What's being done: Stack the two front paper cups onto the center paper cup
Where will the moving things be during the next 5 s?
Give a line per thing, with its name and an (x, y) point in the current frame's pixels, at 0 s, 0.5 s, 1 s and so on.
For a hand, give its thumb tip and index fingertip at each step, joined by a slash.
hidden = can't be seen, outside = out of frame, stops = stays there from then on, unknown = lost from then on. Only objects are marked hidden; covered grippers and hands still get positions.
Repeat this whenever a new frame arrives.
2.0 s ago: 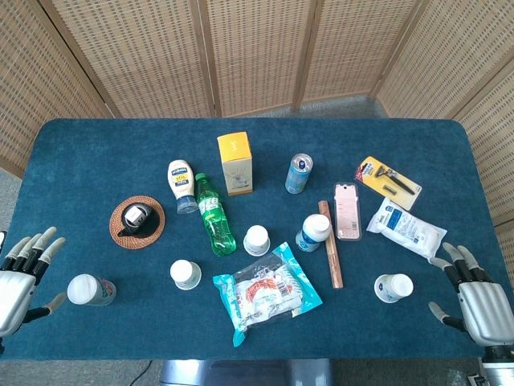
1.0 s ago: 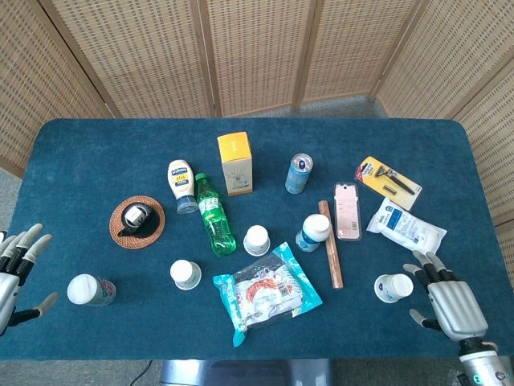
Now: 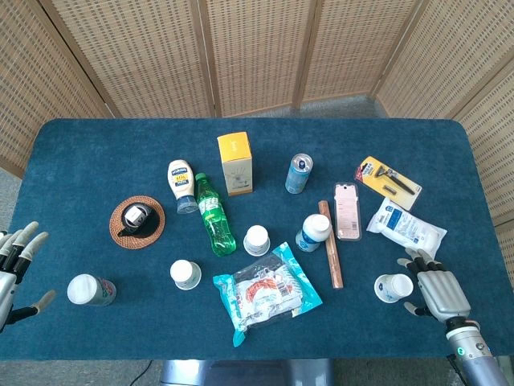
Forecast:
white paper cup with blue logo: (394, 288) (394, 288) (393, 288) (391, 288) (389, 262) (359, 243) (312, 237) (275, 241) (269, 237) (269, 234) (263, 233)
right robot hand: (406, 304)/(398, 261) (402, 303)/(397, 263) (402, 299)/(400, 272) (400, 299)/(398, 273) (398, 276)/(396, 247) (369, 257)/(364, 227) (322, 251)/(315, 220) (287, 252)/(276, 222) (281, 247)/(268, 218) (280, 243)/(267, 215) (274, 242)/(261, 214)

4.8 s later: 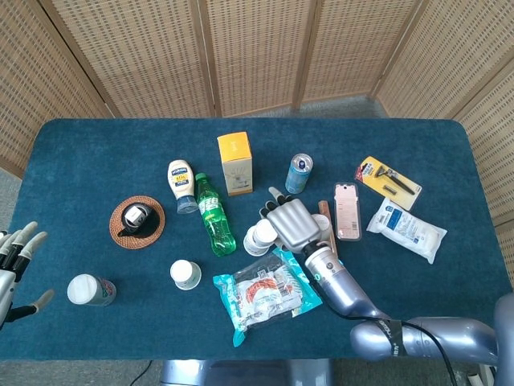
left robot hand: (52, 291)/(46, 233) (51, 291)/(44, 233) (50, 290)/(43, 233) (50, 290)/(42, 232) (50, 289)/(42, 232) (49, 290)/(41, 232) (49, 291)/(42, 233) (52, 291)/(45, 234) (66, 292)/(62, 234) (98, 292)/(108, 234) (140, 293)/(157, 240)
right robot hand: (275, 242)/(262, 214) (273, 242)/(259, 213) (270, 241)/(256, 213) (268, 240)/(252, 210) (266, 238)/(247, 206) (288, 238)/(267, 198) (337, 241)/(322, 192) (388, 250)/(383, 198) (424, 267)/(429, 216) (438, 274)/(452, 224) (443, 275)/(458, 225)

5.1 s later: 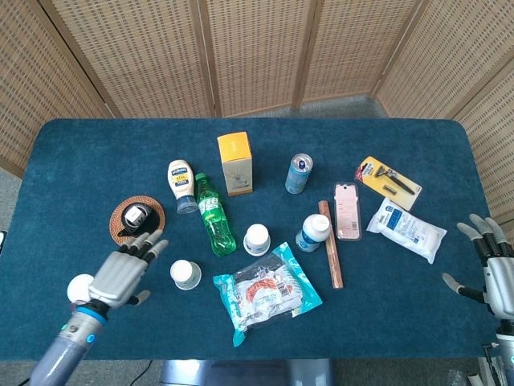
white paper cup: (186, 274) (186, 274) (186, 274) (186, 274) (186, 274) (187, 269) (199, 251) (229, 234) (244, 234) (254, 233) (259, 234)
left robot hand: (149, 293)/(166, 242) (169, 294)/(186, 248) (182, 293)/(197, 255) (183, 289)/(195, 259) (183, 285)/(194, 259) (184, 278)/(195, 254) (195, 262)/(207, 235) (223, 246)/(237, 219) (238, 245)/(251, 218) (249, 243)/(262, 217) (255, 243)/(267, 218)
right robot hand: (444, 275)/(459, 225) (447, 274)/(462, 224) (448, 273)/(465, 224) stops

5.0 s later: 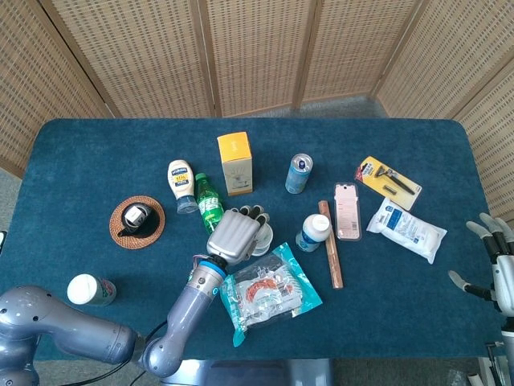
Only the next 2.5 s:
left robot hand: (255, 243)/(267, 218) (253, 244)/(267, 214) (232, 244)/(249, 205) (189, 244)/(204, 197) (104, 257)/(110, 206) (49, 287)/(50, 235)
right robot hand: (450, 273)/(467, 224) (449, 273)/(467, 224) (447, 274)/(463, 225) (442, 276)/(457, 226) (438, 277)/(449, 228) (442, 277)/(451, 228)

